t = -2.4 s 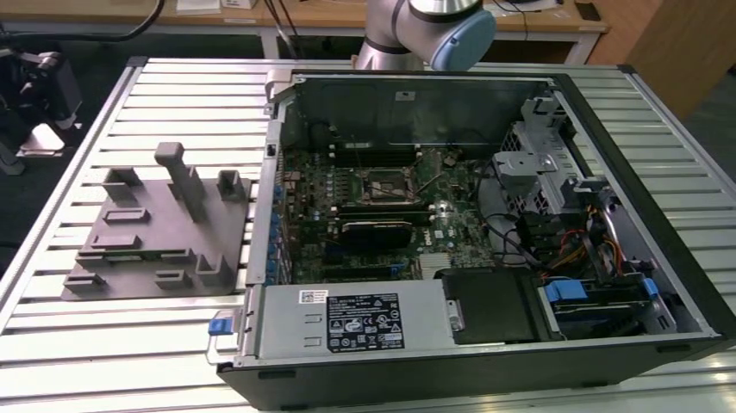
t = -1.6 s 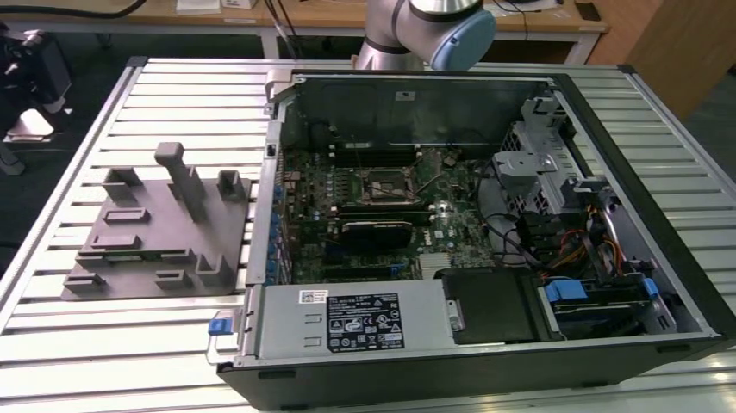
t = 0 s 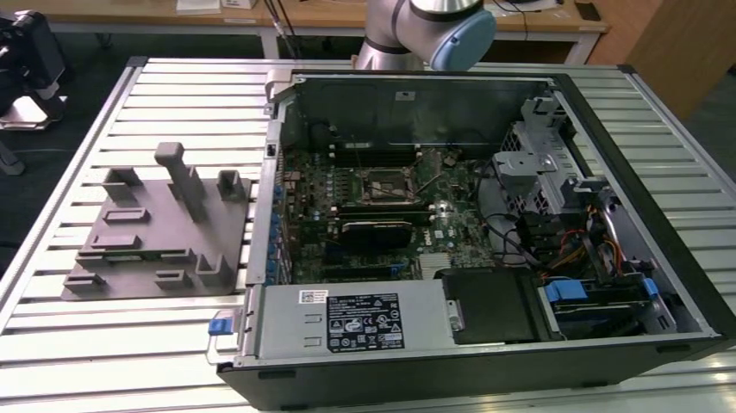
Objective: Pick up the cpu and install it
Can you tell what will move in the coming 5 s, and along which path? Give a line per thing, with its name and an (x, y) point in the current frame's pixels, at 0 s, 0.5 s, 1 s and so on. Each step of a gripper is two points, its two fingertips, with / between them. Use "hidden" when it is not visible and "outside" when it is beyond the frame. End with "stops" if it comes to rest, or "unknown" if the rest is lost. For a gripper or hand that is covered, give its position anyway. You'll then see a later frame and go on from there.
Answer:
silver square CPU: (23, 112) (32, 112) (41, 112) (54, 112) (68, 112) (83, 111) (98, 111) (113, 111) (128, 111) (143, 111) (159, 111)
gripper: (57, 114)/(14, 114) (65, 114)/(22, 114) (75, 114)/(32, 114) (87, 114)/(44, 114) (101, 114)/(58, 114) (115, 114)/(72, 114) (129, 114)/(86, 114) (143, 114)/(100, 114) (157, 114)/(114, 114) (172, 114)/(130, 114) (186, 114)/(144, 114)

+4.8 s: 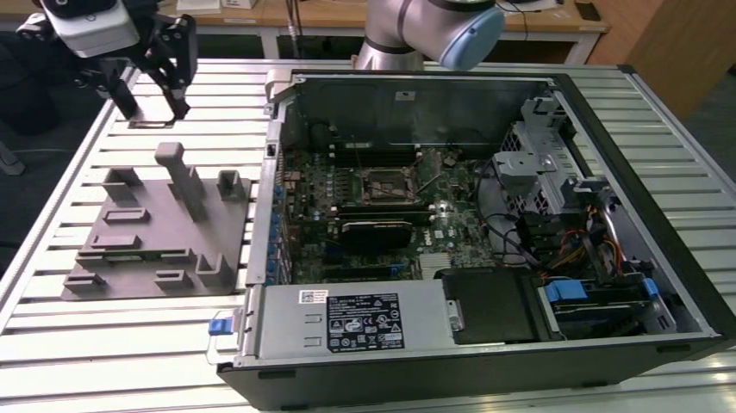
silver square CPU: (152, 111) (169, 111) (184, 111) (196, 111) (210, 111) (222, 111) (233, 111) (244, 111) (256, 111) (269, 110) (278, 110)
gripper: (180, 114)/(138, 114) (195, 114)/(153, 114) (209, 114)/(167, 114) (222, 114)/(180, 114) (235, 113)/(193, 114) (247, 113)/(206, 114) (259, 113)/(217, 114) (269, 113)/(228, 114) (281, 113)/(239, 114) (292, 113)/(251, 114) (302, 113)/(261, 114)

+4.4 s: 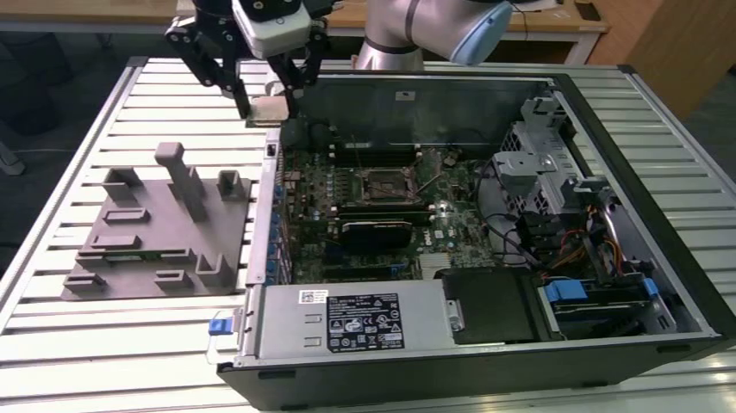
silver square CPU: (267, 110) (276, 110) (286, 110) (299, 110) (314, 111) (328, 115) (339, 119) (345, 125) (352, 131) (358, 137) (363, 141)
gripper: (290, 113)/(248, 114) (300, 113)/(259, 114) (310, 113)/(269, 114) (321, 114)/(280, 114) (336, 114)/(295, 114) (349, 117)/(309, 117) (360, 122)/(320, 121) (366, 128)/(328, 128) (371, 134)/(333, 134) (376, 139)/(339, 139) (381, 145)/(344, 144)

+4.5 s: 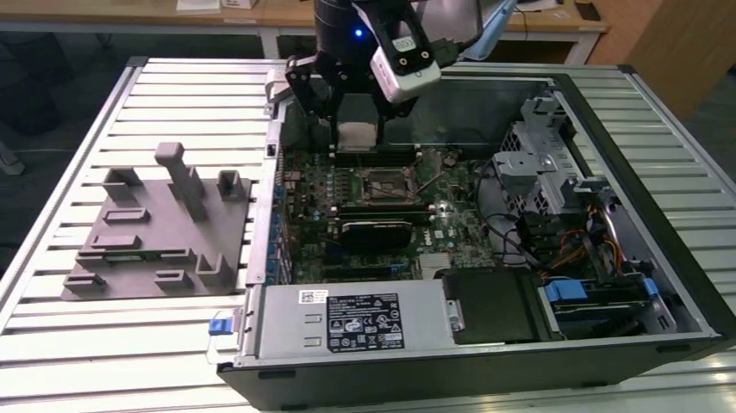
silver square CPU: (358, 137) (363, 141) (368, 145) (373, 149) (378, 154) (383, 155) stops
gripper: (376, 139)/(339, 139) (381, 145)/(344, 144) (385, 150)/(349, 149) (390, 154)/(355, 154) (395, 157)/(360, 157) (400, 158)/(366, 157) stops

